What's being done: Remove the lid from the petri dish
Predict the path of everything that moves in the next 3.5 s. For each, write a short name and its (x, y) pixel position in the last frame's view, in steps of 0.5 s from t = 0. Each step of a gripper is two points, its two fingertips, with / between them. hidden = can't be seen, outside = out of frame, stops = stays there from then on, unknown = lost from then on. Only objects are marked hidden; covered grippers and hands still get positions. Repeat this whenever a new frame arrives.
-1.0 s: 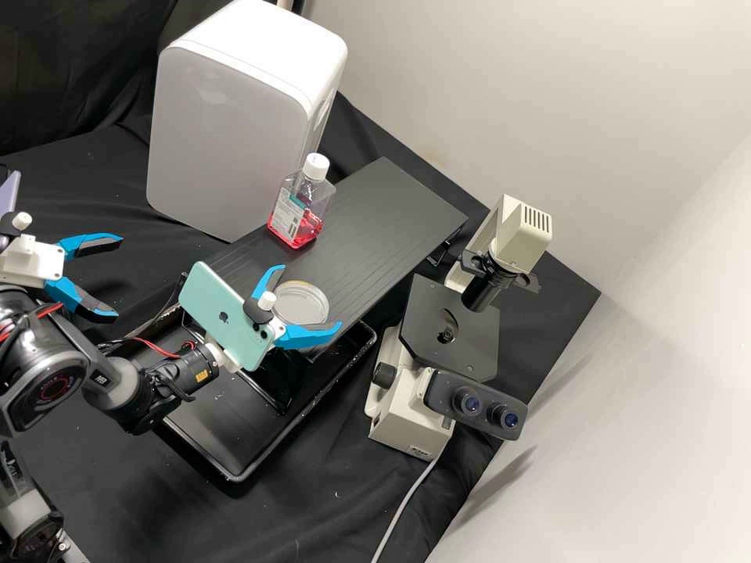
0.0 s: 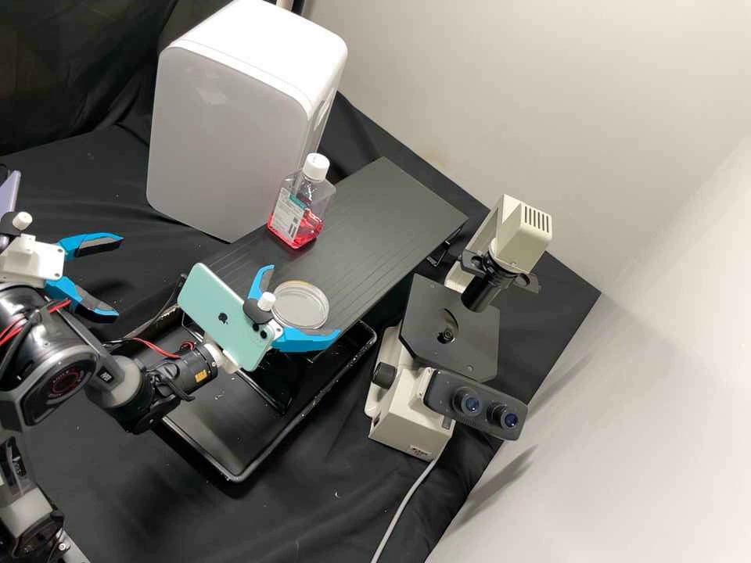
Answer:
clear petri dish lid: (299, 305) (299, 305) (299, 305) (300, 303) (300, 300) (296, 290) (277, 275) (266, 266)
robot's right gripper: (329, 325)/(284, 278) (328, 325)/(283, 279) (328, 325)/(282, 278) (329, 318)/(282, 270) (305, 290)/(252, 247) (295, 289)/(242, 248) (299, 299)/(227, 246) (300, 300)/(228, 246)

